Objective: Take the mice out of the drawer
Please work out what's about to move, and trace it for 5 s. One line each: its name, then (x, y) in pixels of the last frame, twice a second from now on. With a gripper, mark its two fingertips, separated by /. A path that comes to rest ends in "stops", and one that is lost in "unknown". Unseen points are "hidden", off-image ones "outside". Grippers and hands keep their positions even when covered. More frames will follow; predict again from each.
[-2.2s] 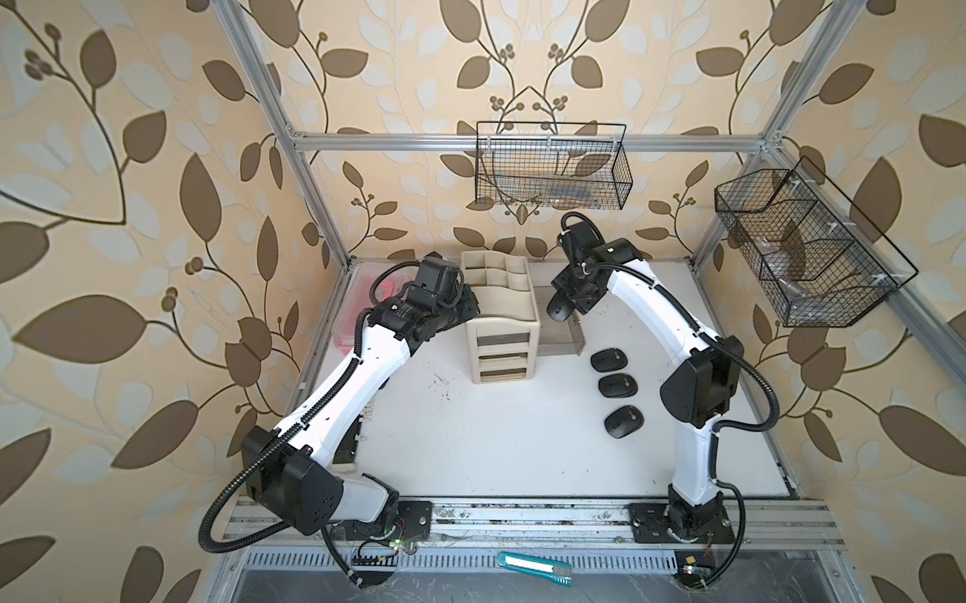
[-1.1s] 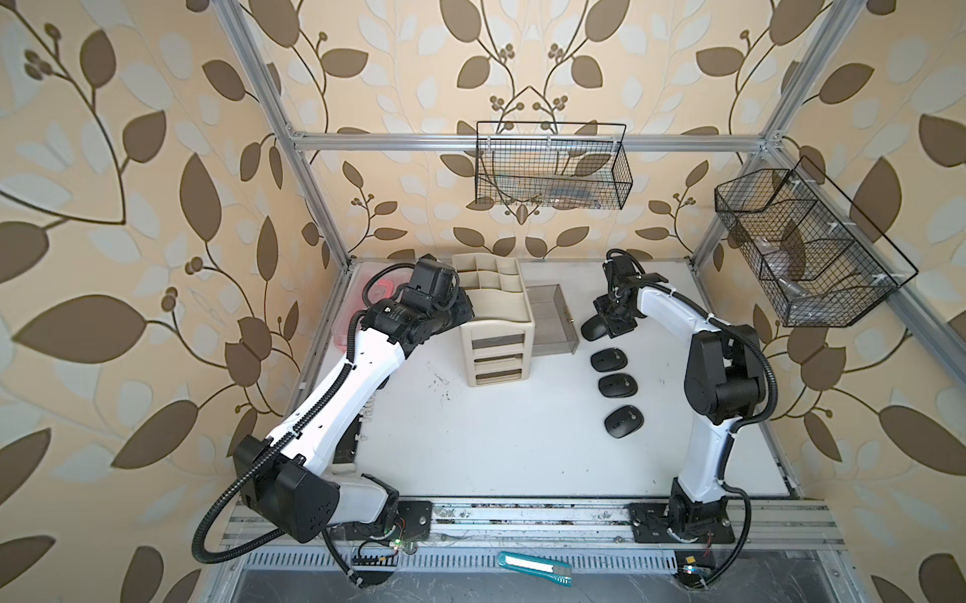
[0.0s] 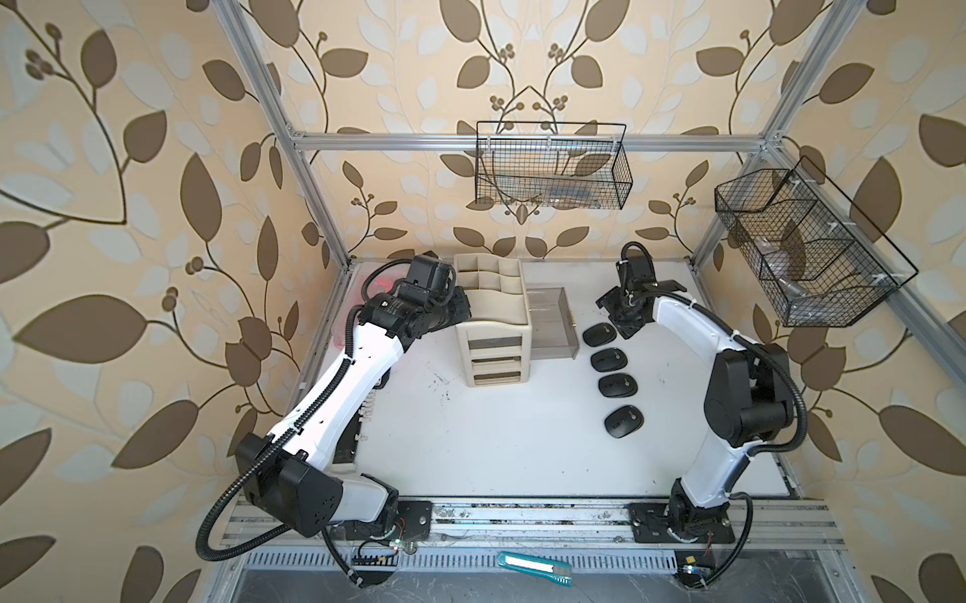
robot's right gripper: (602, 307)/(618, 329) (587, 330)/(608, 345) (555, 327)/(575, 336) (537, 325)/(553, 332) (540, 315)/(546, 322) (530, 311)/(532, 317) (532, 310)/(532, 311) (556, 308)/(556, 310) (563, 305)/(563, 307) (566, 295)/(570, 306) (565, 267)/(579, 282)

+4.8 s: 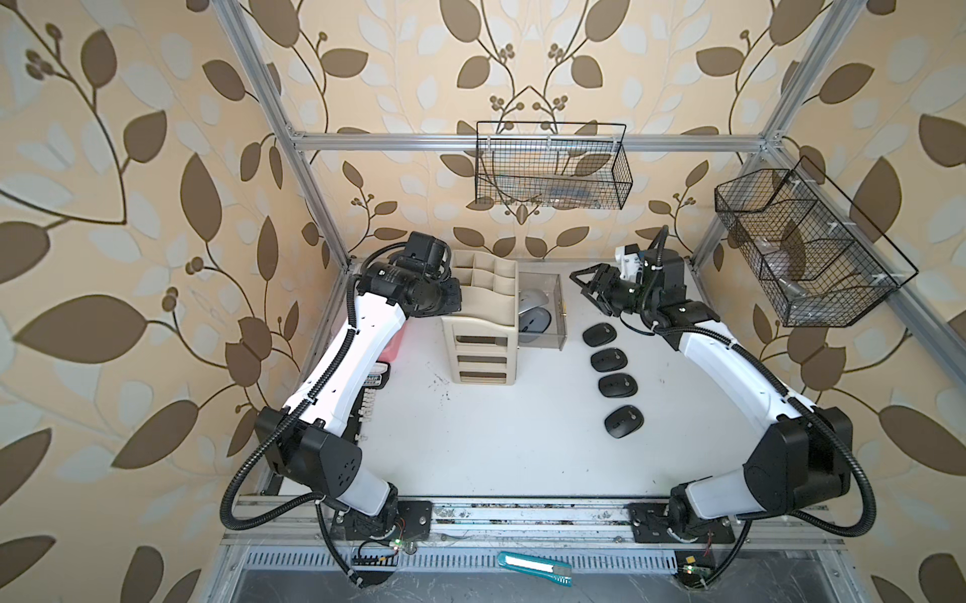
robot's right gripper: (571, 276)/(581, 291) (544, 268)/(564, 284) (525, 297)/(551, 312) (524, 301)/(551, 315) (524, 308)/(553, 321) (526, 311)/(553, 321) (527, 311)/(550, 319) stops

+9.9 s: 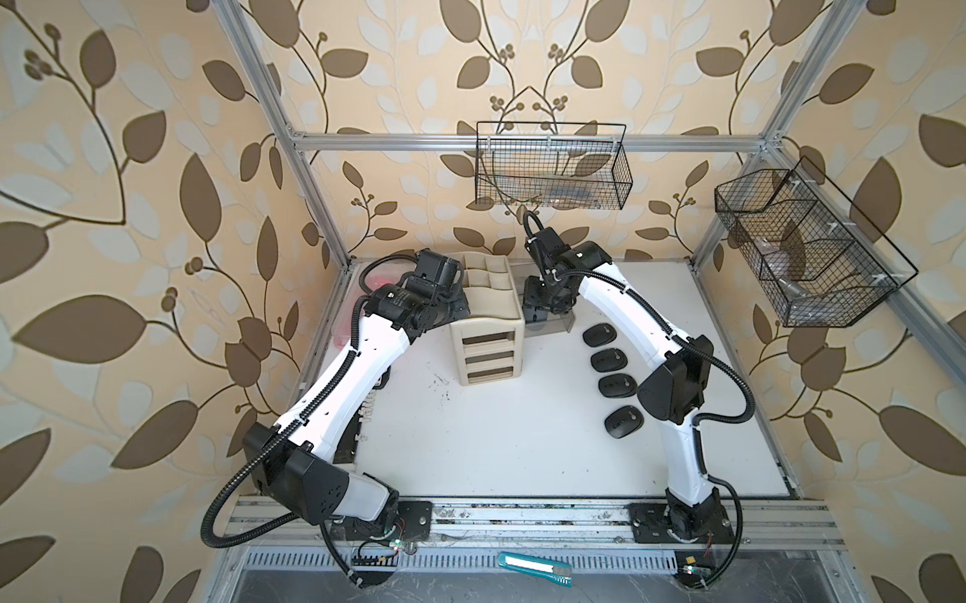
dark gray computer mouse: (536, 309) (536, 308) (537, 303) (555, 304) (592, 315) (577, 384) (569, 394) (568, 395) (565, 391) stops
robot's left gripper: (451, 306)/(454, 305) (451, 306)/(454, 305) (451, 306)/(454, 305) (449, 306)/(452, 305) (443, 308)/(446, 307) (433, 315)/(436, 314) stops
robot's right gripper: (526, 304)/(548, 309) (522, 309)/(547, 312) (524, 304)/(547, 308) (532, 275)/(554, 282) (582, 301)/(604, 315) (572, 375)/(590, 393) (568, 381)/(580, 402) (570, 383)/(581, 407) (562, 382)/(577, 410) (553, 372)/(567, 399) (577, 356)/(595, 383)

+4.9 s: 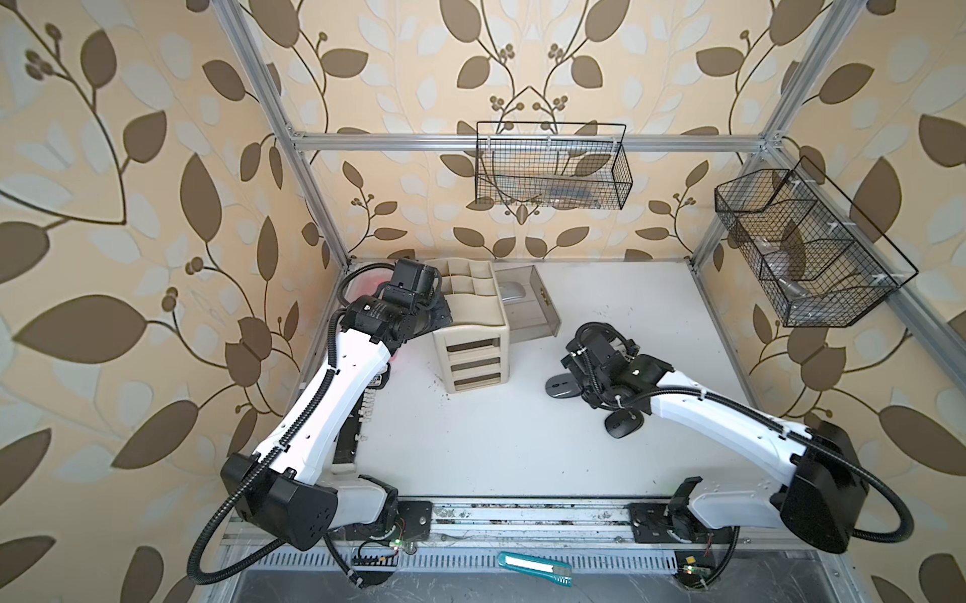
silver computer mouse: (509, 292) (516, 294) (530, 309) stops
beige desk organizer: (472, 326) (477, 326) (486, 341) (486, 341) (485, 338) (486, 336) stops
translucent gray drawer: (525, 303) (533, 305) (548, 327) (548, 327) (547, 325) stops
robot's left gripper: (435, 314)/(438, 313) (441, 317)/(444, 316) (450, 328)/(453, 327) (450, 328)/(453, 327) (449, 326)/(452, 325) (451, 323)/(454, 323) stops
robot's right gripper: (568, 360)/(586, 386) (575, 305)/(595, 332) (532, 300)/(550, 324) (530, 298)/(545, 320) (526, 303)/(541, 323) (544, 309)/(559, 326) (530, 300)/(545, 319) (528, 301)/(543, 318) (543, 301)/(559, 318) (529, 296)/(545, 314) (531, 299)/(548, 316)

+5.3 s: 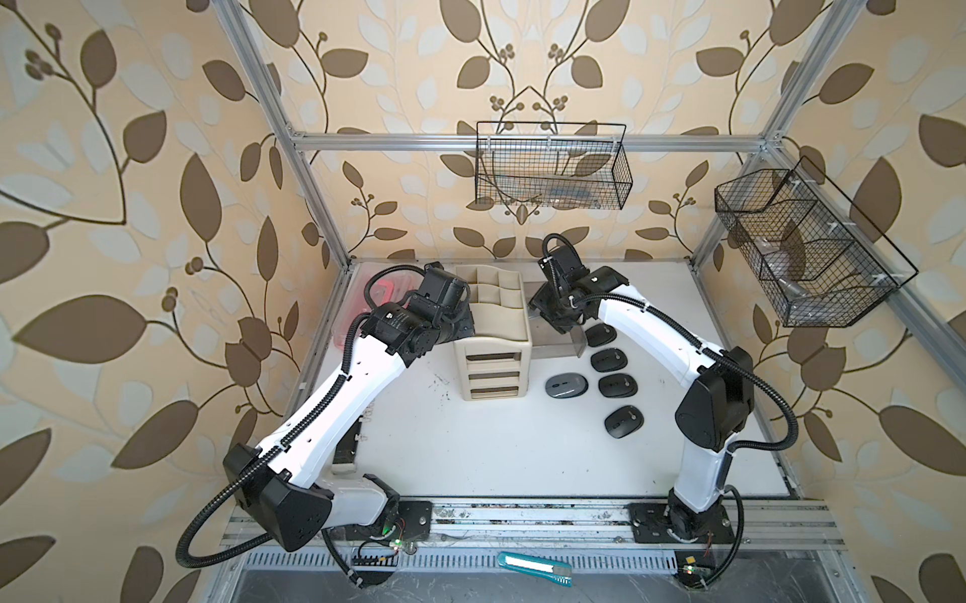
silver computer mouse: (534, 305) (534, 305) (535, 305) (537, 305) (541, 306) (543, 306) (541, 306) (541, 317) (539, 334) stops
robot's right gripper: (534, 307)/(551, 322) (541, 302)/(560, 320) (531, 294)/(549, 313) (537, 301)/(555, 315) (547, 307)/(568, 321) (545, 292)/(559, 305) (533, 282)/(540, 290) (538, 296)/(545, 302) (546, 312)/(560, 318) (533, 316)/(555, 313) (525, 337)/(550, 327)

